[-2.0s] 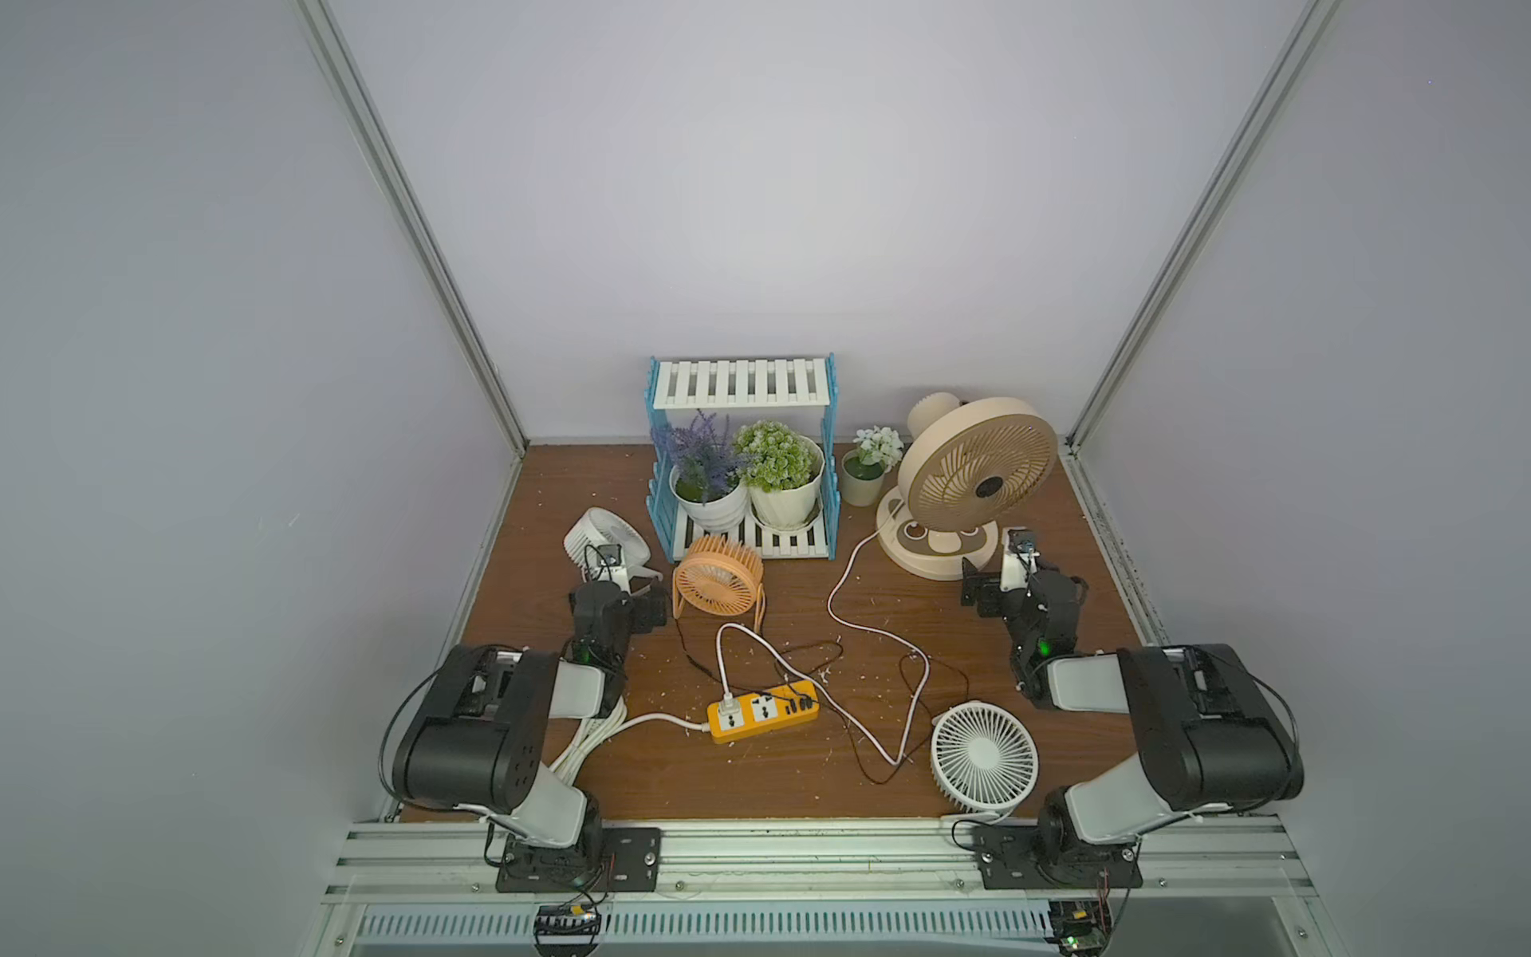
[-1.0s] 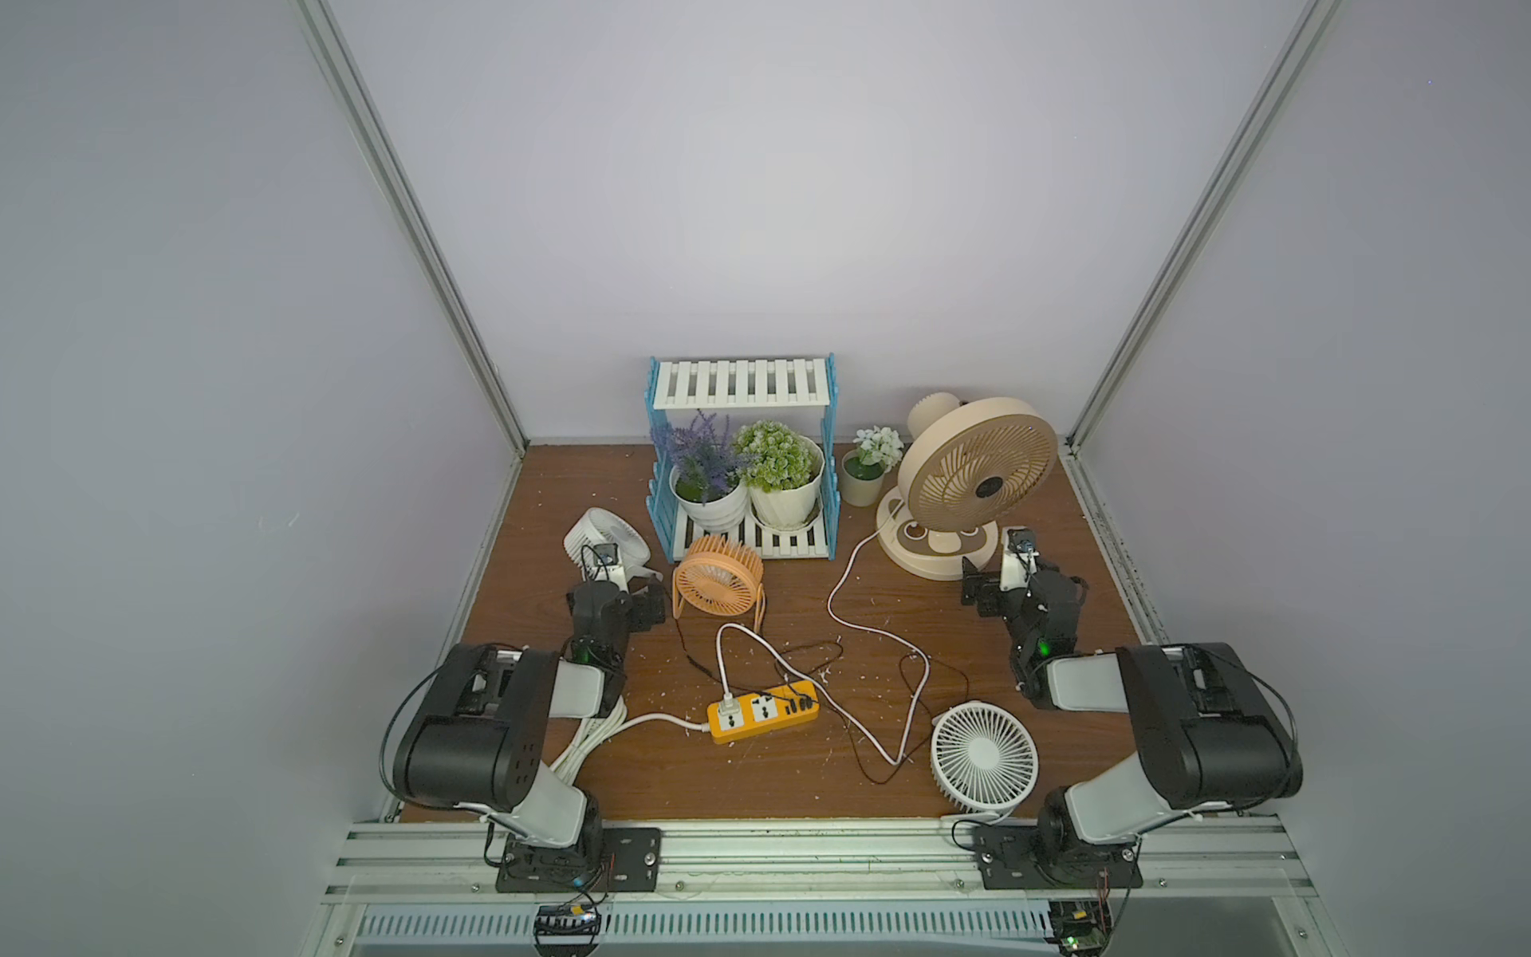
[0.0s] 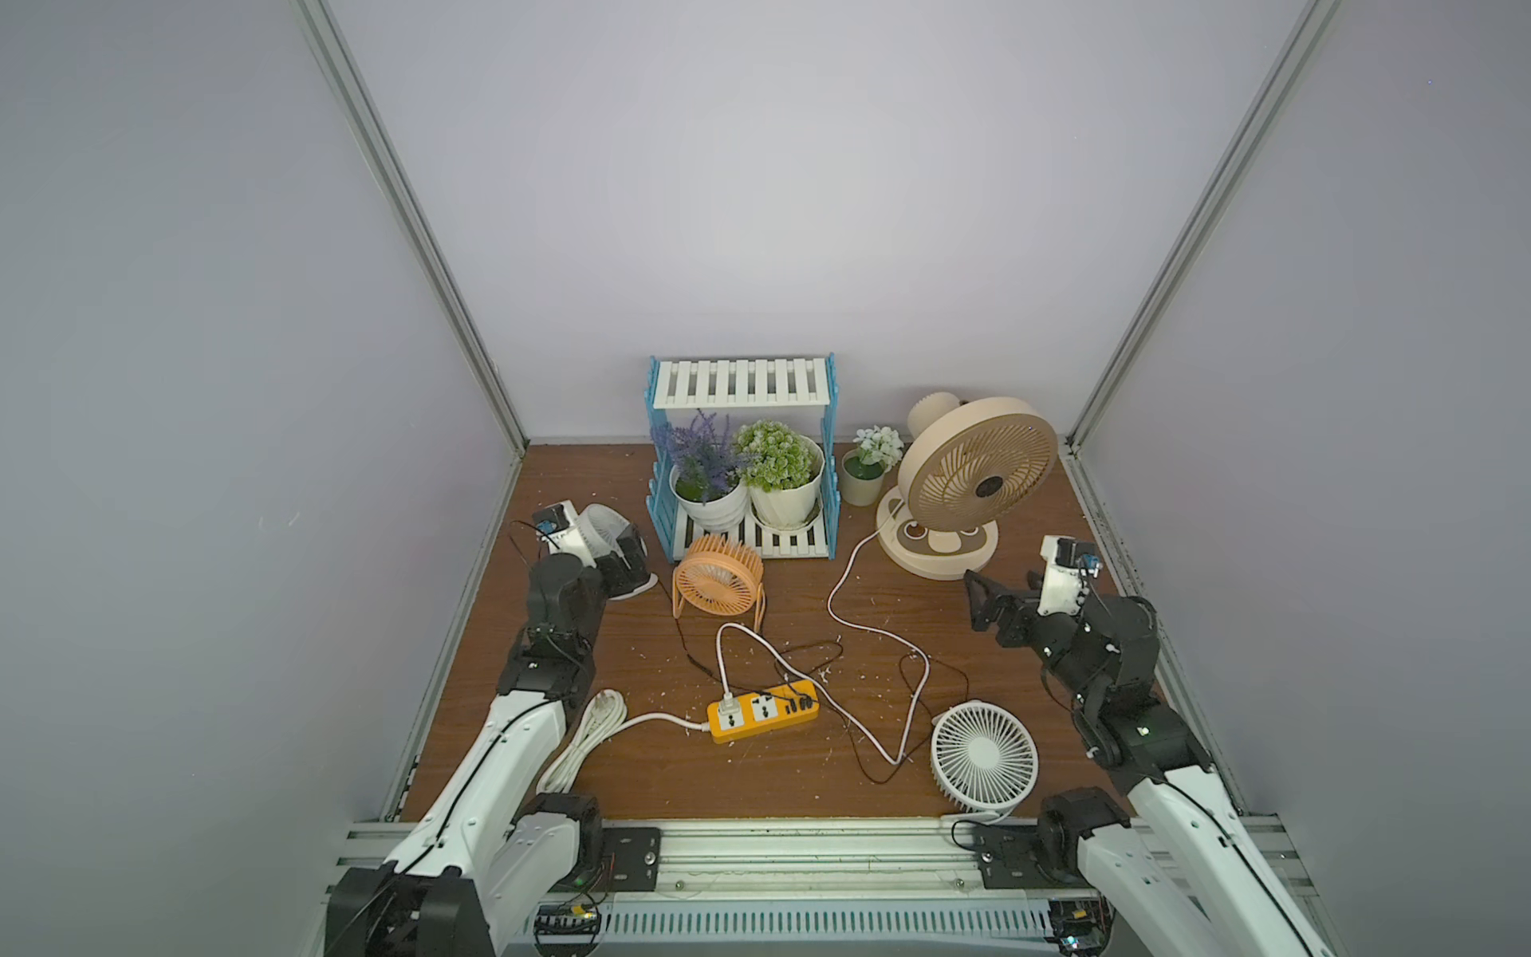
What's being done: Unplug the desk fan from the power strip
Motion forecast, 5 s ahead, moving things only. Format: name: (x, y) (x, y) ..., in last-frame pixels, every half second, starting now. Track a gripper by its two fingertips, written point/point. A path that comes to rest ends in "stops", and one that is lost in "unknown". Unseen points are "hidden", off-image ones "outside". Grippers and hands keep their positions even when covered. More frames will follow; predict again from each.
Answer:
robot's left gripper: (574, 544)/(633, 529) (661, 589)/(715, 577) (651, 655)/(709, 640) (633, 705)/(686, 678) (654, 734)/(695, 711) (680, 743)/(714, 719) (688, 741)/(718, 720) (692, 737)/(719, 718) stops
robot's right gripper: (966, 574)/(1021, 576) (841, 630)/(891, 602) (815, 701)/(861, 658) (734, 700)/(771, 662) (713, 684)/(745, 657) (710, 674)/(742, 653) (711, 677)/(741, 657) (720, 706)/(750, 683) (718, 709)/(742, 690) stops

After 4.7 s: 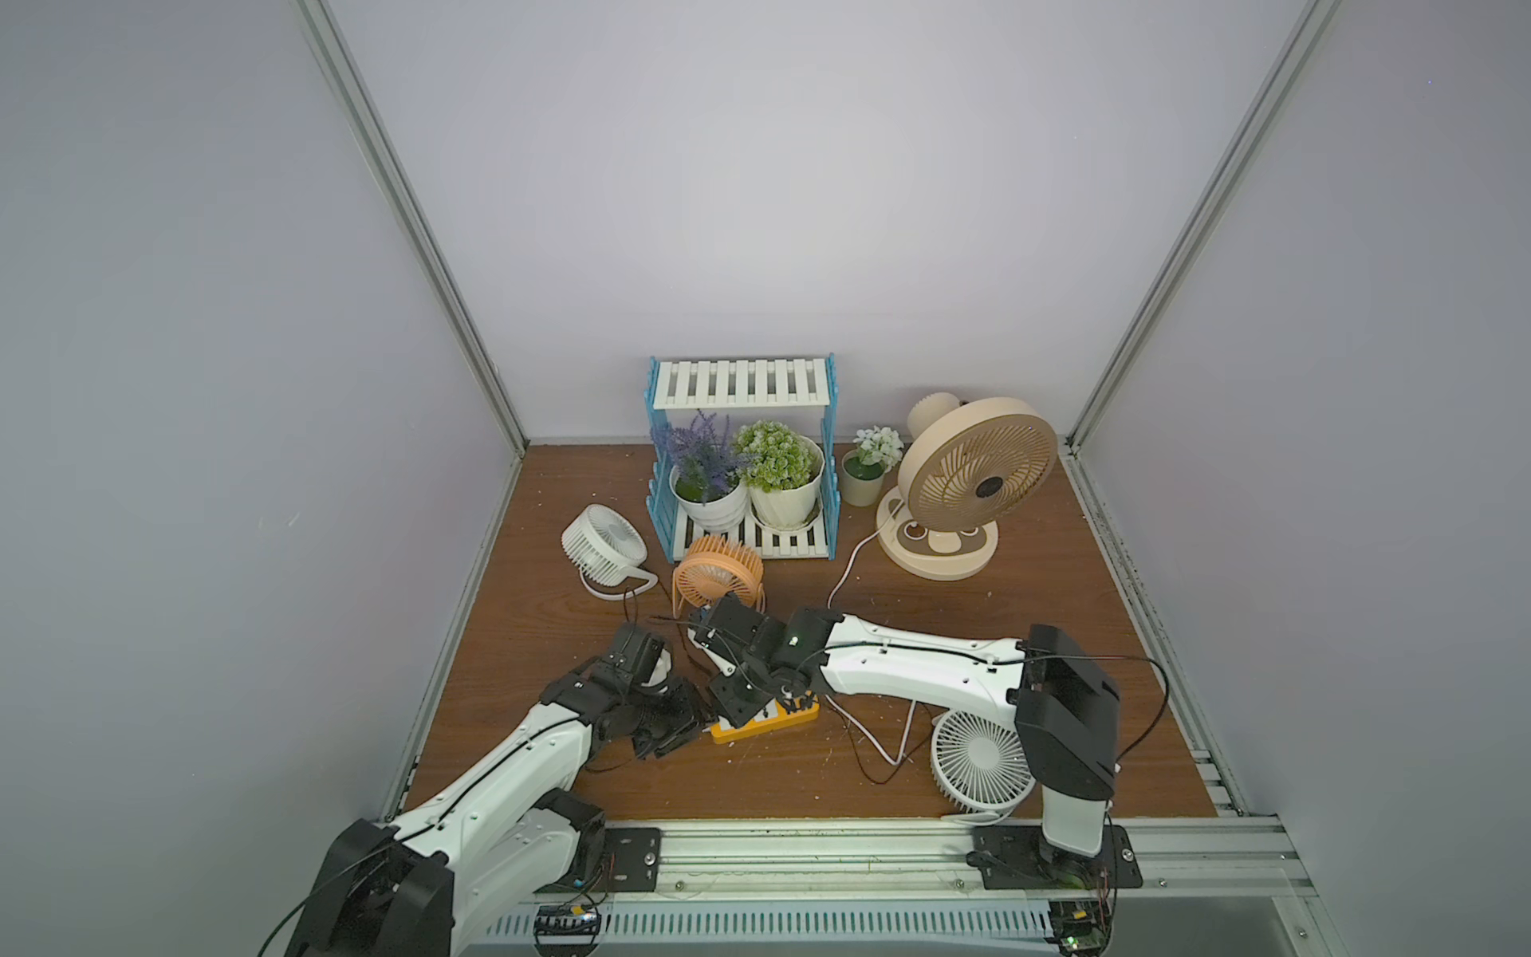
robot's right gripper: (717, 709)/(739, 692) (718, 710)/(734, 697) (718, 703)/(730, 694) (728, 703)/(731, 700) (729, 703)/(732, 700) (727, 705)/(730, 702) (728, 705)/(730, 702) (728, 705)/(731, 702) (727, 701)/(729, 698) (720, 696)/(723, 693) (738, 642)/(741, 640)

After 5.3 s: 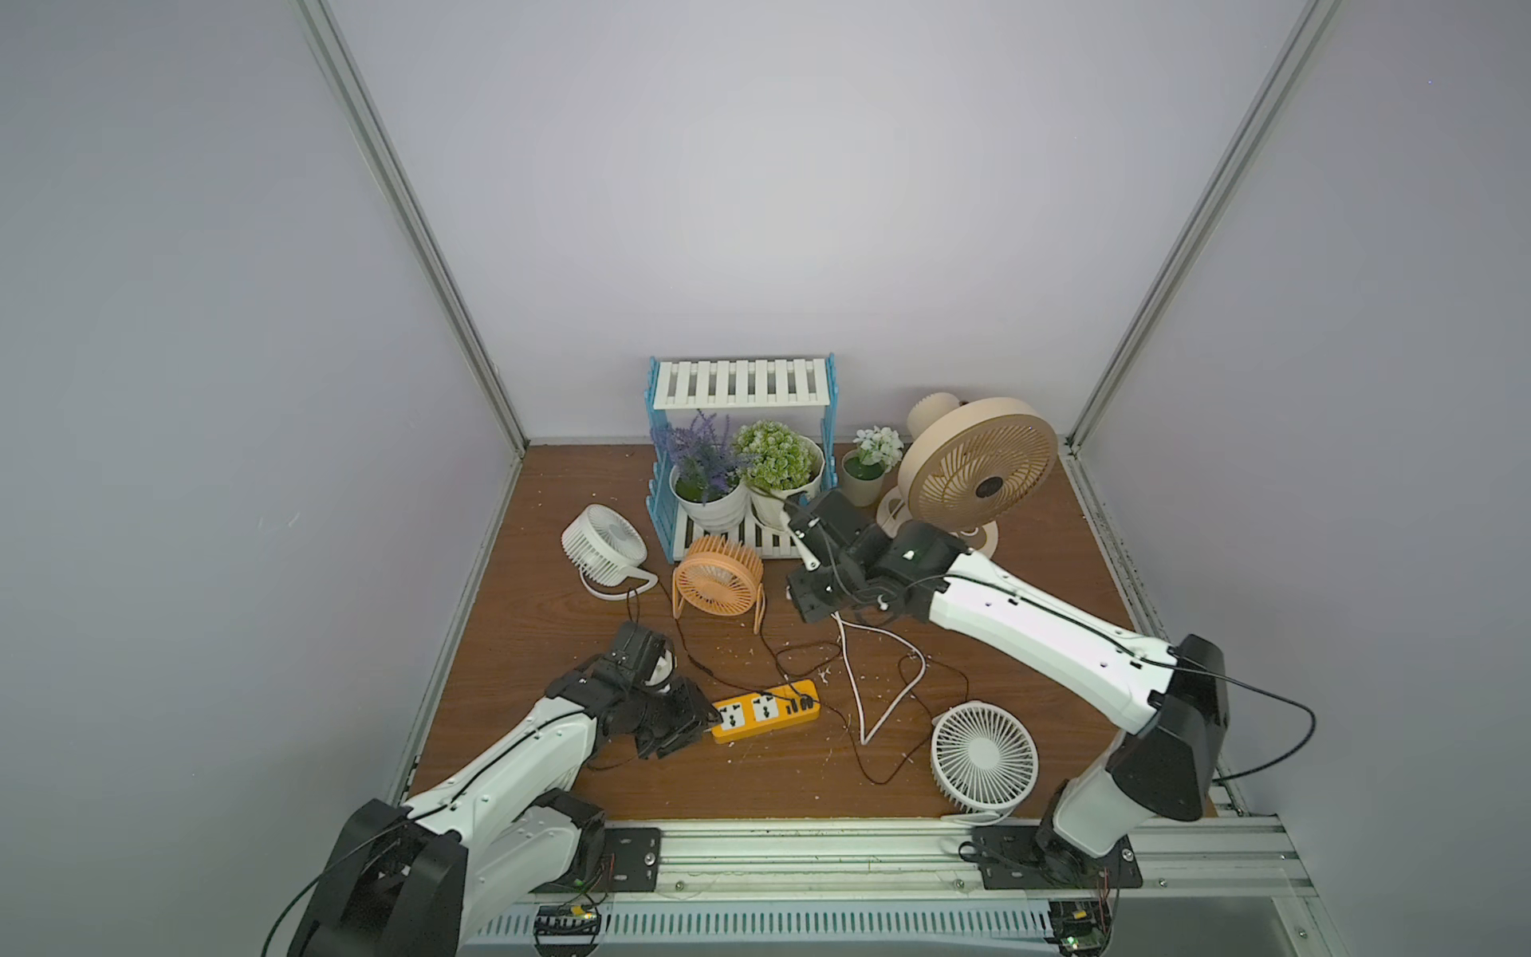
robot's left gripper: (701, 734)/(721, 719) (692, 713)/(724, 692) (669, 659)/(701, 635) (661, 642)/(690, 614) (647, 638)/(679, 608) (658, 647)/(702, 621) (671, 689)/(709, 663) (671, 712)/(701, 689) (693, 727)/(718, 708) stops
robot's right gripper: (800, 590)/(803, 589) (952, 513)/(956, 513) (1096, 519)/(1101, 521) (1098, 546)/(1102, 548) (1039, 540)/(1093, 571) (941, 554)/(1002, 561) (783, 714)/(812, 678) (757, 703)/(776, 679) (776, 702)/(792, 684) stops

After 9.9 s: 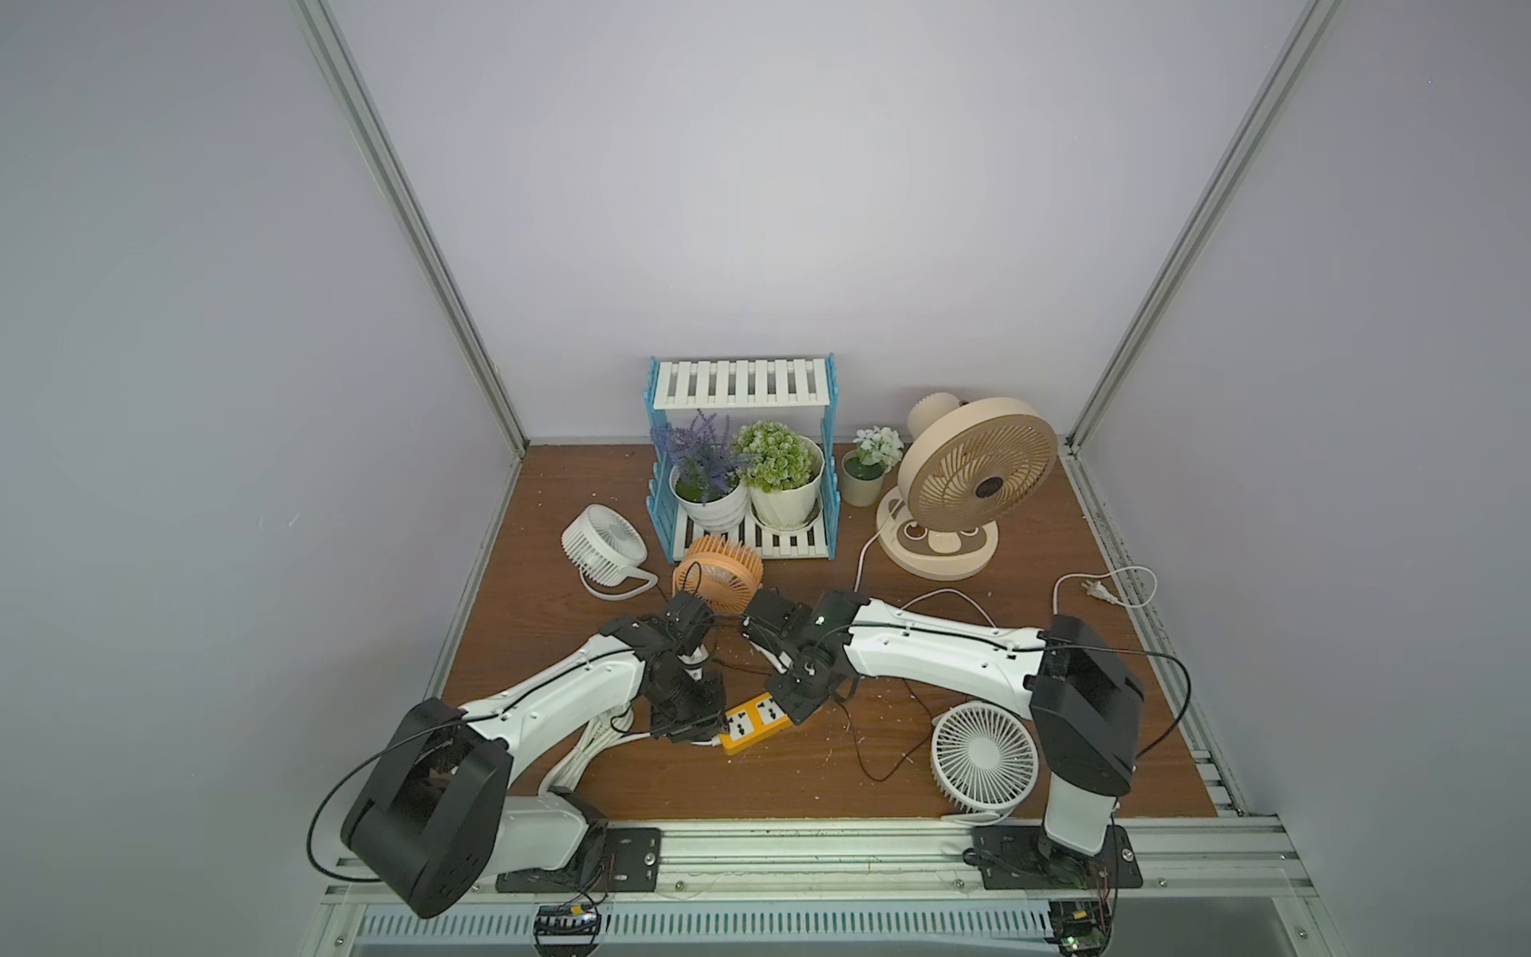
robot's left gripper: (712, 737)/(728, 731) (712, 736)/(728, 731) (706, 736)/(727, 730) (666, 699)/(700, 690) (640, 690)/(677, 676) (666, 657)/(714, 657) (760, 677)/(793, 720) (767, 679)/(793, 739) (752, 665)/(779, 709) (752, 682)/(771, 714) (753, 684)/(771, 712)
robot's right gripper: (799, 700)/(799, 700) (795, 693)/(795, 693) (770, 672)/(771, 672) (710, 652)/(710, 652) (664, 645)/(685, 626) (714, 620)/(742, 597) (808, 652)/(829, 640) (822, 685)/(853, 670) (828, 690)/(861, 676) (825, 694)/(855, 681) (812, 694)/(837, 682)

